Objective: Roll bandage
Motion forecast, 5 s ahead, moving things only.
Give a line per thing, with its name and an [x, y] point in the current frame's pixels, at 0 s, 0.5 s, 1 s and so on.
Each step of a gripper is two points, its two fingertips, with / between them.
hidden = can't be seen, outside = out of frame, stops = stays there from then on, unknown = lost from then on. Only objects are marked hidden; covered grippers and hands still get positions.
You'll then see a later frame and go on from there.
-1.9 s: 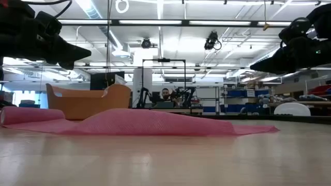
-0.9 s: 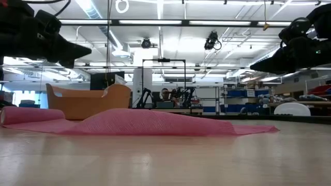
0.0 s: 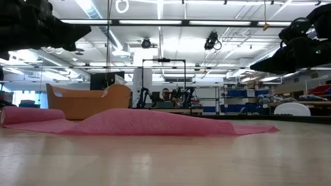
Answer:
pink bandage: [134, 123] [134, 123] [134, 123] [134, 123] [134, 123] [134, 123] [134, 123] [136, 123] [152, 122] [175, 116] [191, 115]
robot's left gripper: [91, 30]/[91, 30] [103, 56]/[103, 55] [119, 49]/[118, 48] [159, 57]/[158, 55] [205, 91]/[209, 84] [222, 114]/[228, 111] [224, 126]/[230, 125] [226, 131]/[226, 131] [249, 113]/[249, 113] [287, 72]/[287, 72] outside

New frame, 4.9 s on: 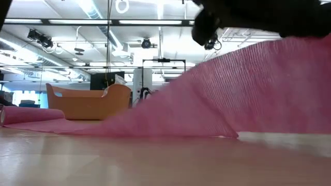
pink bandage: [189, 108] [196, 138] [181, 143] stops

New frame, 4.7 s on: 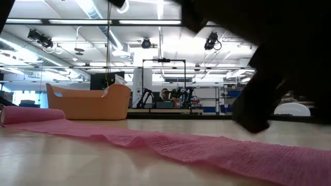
robot's left gripper: outside outside outside outside outside outside outside outside [64, 29]/[64, 29] [2, 73]/[2, 73] outside
robot's right gripper: [251, 65]/[251, 65] [250, 60]/[250, 60] [251, 55]/[251, 55] [251, 49]/[251, 50] [251, 50]/[251, 50] [251, 51]/[251, 51] [251, 54]/[251, 54] [252, 56]/[251, 56] [251, 62]/[251, 62] stops

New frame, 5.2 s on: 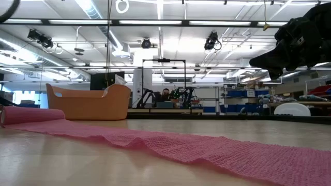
pink bandage: [181, 145] [181, 145] [181, 145] [181, 145] [181, 145] [182, 145] [184, 145] [185, 144] [182, 141] [185, 138] [188, 136]
robot's left gripper: outside outside outside [4, 107]/[7, 113] outside [4, 113]/[8, 119] [16, 107]/[18, 114] [24, 116]/[26, 120] [32, 81]/[33, 82] [92, 55]/[93, 56] [111, 45]/[112, 46]
robot's right gripper: [251, 62]/[250, 63] [251, 62]/[250, 63] [251, 62]/[250, 63] [251, 62]/[251, 63] [251, 61]/[251, 62] [251, 58]/[250, 60] [252, 54]/[251, 55] [252, 53]/[251, 54] [253, 37]/[252, 39] [269, 27]/[268, 28] [250, 26]/[246, 30]

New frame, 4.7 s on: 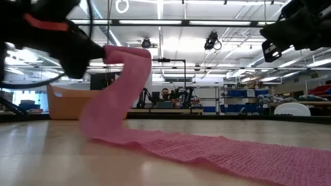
pink bandage: [189, 138] [188, 134] [187, 132] [188, 132] [191, 132] [193, 132] [193, 131] [193, 130] [194, 129] stops
robot's left gripper: [108, 53]/[108, 54] [110, 39]/[111, 40] [111, 40]/[112, 40] [114, 42]/[115, 42] [120, 39]/[121, 39] [131, 35]/[131, 36] [131, 33]/[132, 34] [135, 28]/[136, 29] [136, 27]/[137, 28] [137, 28]/[138, 29] [138, 33]/[140, 36]
robot's right gripper: [263, 29]/[259, 32] [234, 17]/[231, 22] [189, 16]/[185, 24] [167, 38]/[166, 44] [164, 28]/[162, 35] [165, 34]/[164, 41] [170, 24]/[167, 31] [181, 29]/[178, 35] [181, 30]/[176, 41] [174, 21]/[168, 34] [169, 31]/[168, 32]

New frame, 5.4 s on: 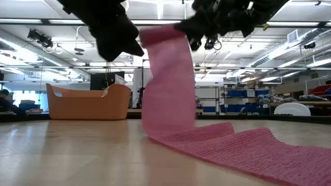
pink bandage: [197, 128] [207, 123] [209, 122] [209, 122] [206, 118] [204, 114] [203, 113] [203, 112] [202, 112] [194, 117] [192, 121]
robot's left gripper: [141, 51]/[143, 54] [125, 37]/[128, 40] [132, 64]/[132, 65] [184, 30]/[184, 30] [128, 8]/[128, 8] [129, 18]/[129, 17] [139, 14]/[139, 9] [143, 19]/[143, 14] [145, 11]/[145, 8] [143, 19]/[144, 19] [141, 28]/[141, 27]
robot's right gripper: [176, 26]/[175, 27] [182, 19]/[181, 19] [181, 21]/[181, 22] [181, 22]/[181, 22] [181, 20]/[180, 21] [176, 6]/[176, 6] [175, 5]/[175, 5] [174, 3]/[174, 4] [175, 2]/[174, 2] [177, 11]/[177, 14] [192, 10]/[191, 17]

